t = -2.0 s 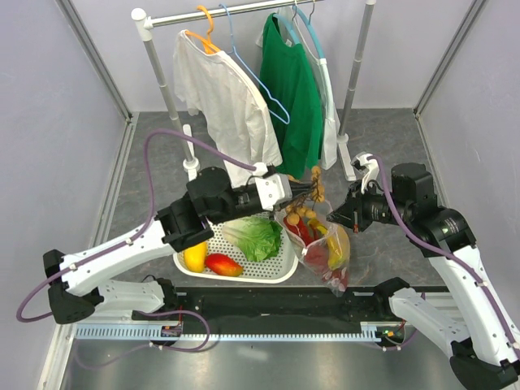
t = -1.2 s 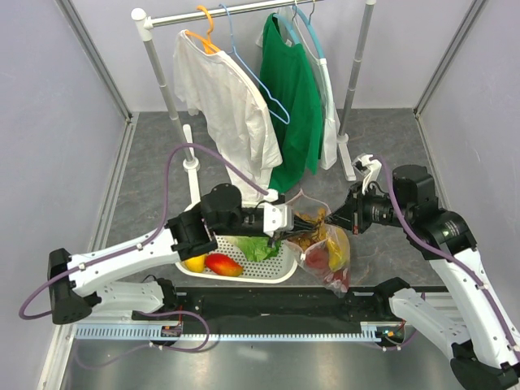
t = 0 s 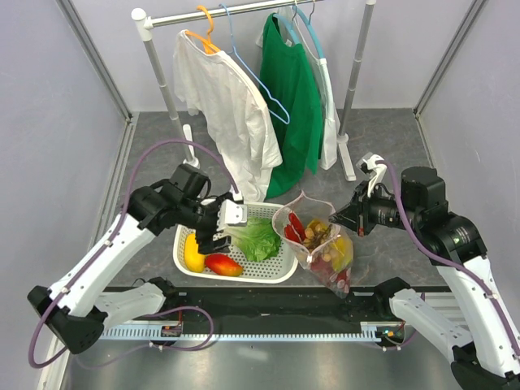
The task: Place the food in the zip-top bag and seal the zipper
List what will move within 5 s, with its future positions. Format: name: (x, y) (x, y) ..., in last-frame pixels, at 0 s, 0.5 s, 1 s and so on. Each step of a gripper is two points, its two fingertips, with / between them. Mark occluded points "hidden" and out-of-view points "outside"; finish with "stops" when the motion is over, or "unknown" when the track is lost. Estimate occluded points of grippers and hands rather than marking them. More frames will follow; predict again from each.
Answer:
bunch of tan longans: (318, 240) (317, 240) (317, 240) (317, 240) (317, 240) (318, 241) (325, 246) (330, 253) stops
red-orange mango: (223, 265) (223, 265) (227, 262) (233, 253) (256, 231) (305, 218) (302, 233) (318, 234) (321, 230) stops
robot's left gripper: (232, 223)/(230, 250) (224, 243)/(220, 265) (225, 247)/(220, 269) (228, 244)/(224, 260) (250, 197)/(249, 219) (306, 203)/(304, 224) (305, 206)/(303, 230) (322, 237)/(320, 247) (288, 196)/(289, 221) (214, 225)/(213, 255) (194, 236)/(194, 261)

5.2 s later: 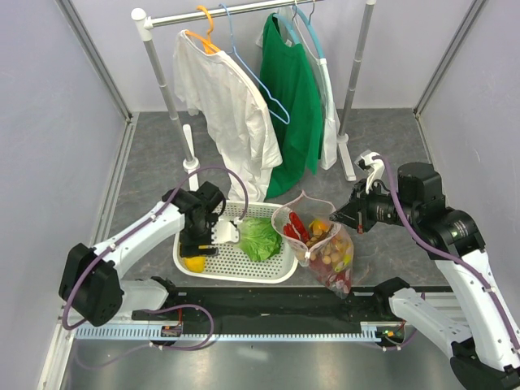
clear zip-top bag: (318, 241) (318, 241) (318, 241) (318, 241) (318, 241) (318, 241) (318, 241) (319, 242) (322, 245) (325, 245) (329, 246)
bunch of tan longans: (327, 249) (327, 249) (328, 249) (328, 249) (327, 249) (327, 249) (327, 249) (329, 251) (333, 255) (338, 258) (337, 257)
yellow mango: (195, 253) (208, 249) (212, 249) (211, 250) (211, 253) (214, 246) (238, 221) (289, 208) (313, 224) (314, 236) (316, 239)
red toy lobster: (314, 251) (314, 251) (315, 251) (315, 251) (314, 251) (314, 251) (314, 251) (316, 254) (318, 259) (320, 261) (325, 265)
robot's left gripper: (190, 235)/(190, 257) (199, 232)/(199, 249) (205, 226)/(215, 248) (209, 229)/(208, 258) (222, 241)/(206, 262) (219, 249)/(207, 263) (243, 202)/(236, 223) (311, 208)/(303, 233) (318, 207)/(309, 241) (299, 230)/(286, 255) (322, 254)/(322, 254)

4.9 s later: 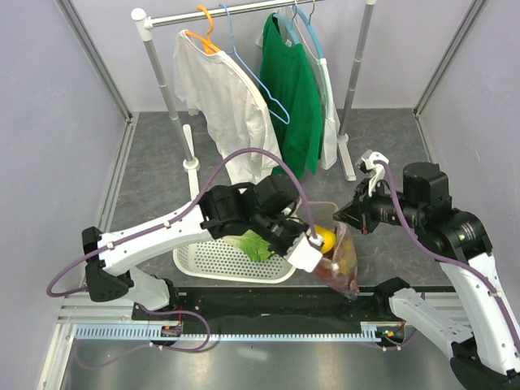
clear zip-top bag: (328, 245) (331, 248) (329, 233) (329, 233) (329, 233) (329, 237) (329, 240) (330, 242) (331, 242) (331, 240) (333, 239)
bunch of tan longans: (339, 258) (329, 253) (330, 234) (330, 236) (331, 234) (331, 237) (332, 239) (333, 240) (334, 241) (334, 239) (338, 234)
yellow mango: (318, 238) (309, 241) (307, 221) (308, 222) (309, 221) (308, 225) (308, 227) (309, 228) (310, 230) (310, 229) (313, 225)
red toy lobster: (325, 265) (327, 263) (327, 252) (327, 253) (328, 253) (328, 255) (328, 256) (329, 257) (330, 257) (331, 257) (334, 254)
yellow toy bananas: (347, 258) (348, 256) (347, 243) (347, 245) (347, 244) (348, 245) (348, 247) (348, 247) (349, 247) (350, 246) (354, 243)
robot's left gripper: (312, 257)/(312, 257) (322, 234)/(322, 234) (316, 208)/(316, 208) (318, 212)/(318, 212) (317, 211)/(317, 220) (321, 187)/(318, 214) (340, 201)/(334, 225) (342, 210)/(340, 218) (333, 214)/(333, 215) (320, 209)/(320, 210) (297, 201)/(297, 203)
robot's right gripper: (334, 214)/(334, 214) (325, 201)/(344, 181) (338, 218)/(354, 197) (336, 213)/(346, 200) (339, 209)/(339, 209) (339, 216)/(339, 216) (339, 218)/(339, 218) (340, 219)/(340, 219) (342, 222)/(342, 222) (344, 221)/(344, 221) (350, 217)/(350, 217)

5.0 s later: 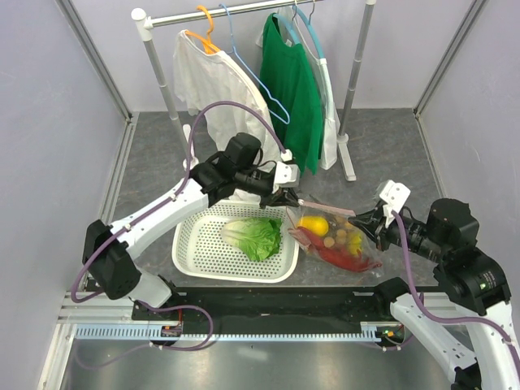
bunch of tan longans: (338, 234) (342, 233) (343, 235) (344, 236) (344, 236) (343, 235) (340, 238) (336, 244) (336, 249) stops
red toy lobster: (334, 253) (337, 255) (339, 257) (339, 258) (339, 258) (338, 257) (334, 258) (327, 260) stops
yellow toy bananas: (354, 243) (359, 247) (361, 249) (361, 249) (361, 250) (361, 249) (357, 252) (349, 257) (346, 261) stops
robot's left gripper: (298, 202)/(298, 203) (271, 192)/(271, 192) (276, 186)/(275, 203) (296, 198)/(293, 214) (297, 202)/(297, 202) (278, 202)/(278, 202) (284, 193)/(283, 210) (291, 208)/(291, 208) (308, 207)/(308, 207) stops
robot's right gripper: (349, 217)/(349, 217) (354, 216)/(354, 216) (353, 218)/(353, 218) (353, 219)/(353, 219) (353, 219)/(353, 219) (354, 218)/(354, 218) (352, 220)/(352, 220) (348, 226)/(362, 203) (338, 209)/(347, 190) (333, 222)/(339, 210) (326, 223)/(333, 211)

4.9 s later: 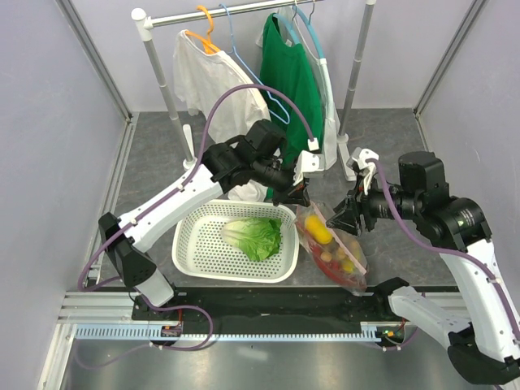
clear zip-top bag: (331, 246) (334, 246) (340, 237) (369, 205) (388, 197) (365, 205) (369, 201) (390, 187) (405, 170) (401, 177) (375, 209)
bunch of tan longans: (338, 250) (337, 251) (341, 246) (368, 216) hidden hidden (388, 211) (401, 189) (413, 175) (407, 182) (389, 205)
red-orange mango: hidden hidden hidden hidden hidden hidden hidden (377, 186) (386, 176) hidden hidden
yellow mango: (318, 229) (319, 228) (328, 221) (368, 189) (383, 176) (354, 200) (358, 194) (388, 169) (405, 150) (394, 162) (358, 200)
red toy lobster: (326, 260) (328, 259) (332, 255) (356, 216) (380, 204) (366, 216) (372, 214) (389, 194) (403, 175) (396, 185) (374, 215)
yellow toy bananas: (348, 262) (349, 261) (354, 258) (375, 232) (396, 213) hidden hidden (413, 197) (422, 189) (418, 197) (397, 199)
robot's left gripper: (310, 205)/(310, 205) (310, 204)/(310, 204) (302, 181)/(305, 204) (284, 159)/(290, 184) (282, 164)/(289, 188) (260, 164)/(271, 187) (253, 162)/(265, 183) (255, 160)/(266, 182) (255, 159)/(266, 181) (254, 160)/(265, 182) (245, 164)/(259, 186)
robot's right gripper: (327, 223)/(334, 210) (325, 225)/(329, 218) (335, 215)/(335, 215) (380, 185)/(380, 185) (404, 181)/(404, 181) (368, 198)/(368, 198) (363, 195)/(363, 195) (403, 158)/(403, 158) (429, 128)/(429, 128) (407, 153)/(407, 153) (363, 209)/(363, 209)

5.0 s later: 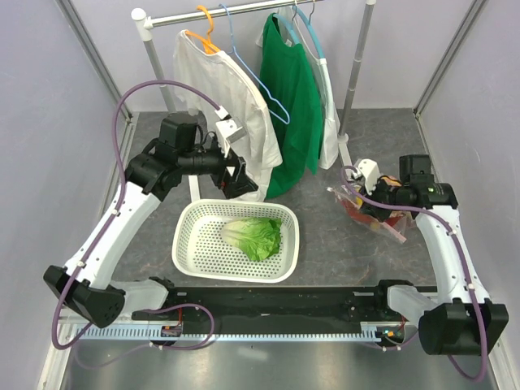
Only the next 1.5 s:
clear zip-top bag: (374, 210) (362, 218) (360, 224) (357, 227)
bunch of tan longans: (388, 206) (380, 216) (375, 217) (379, 220)
yellow mango: (357, 201) (347, 209) (345, 214) (341, 218)
red toy lobster: (373, 216) (364, 222) (359, 225) (361, 226)
yellow toy bananas: (396, 199) (392, 218) stops
robot's left gripper: (244, 164)/(257, 186) (221, 176)/(238, 194) (210, 180)/(228, 195) (187, 187)/(211, 201)
robot's right gripper: (360, 210)/(360, 210) (334, 222)/(336, 221) (331, 205)/(350, 188) (341, 200)/(366, 189)

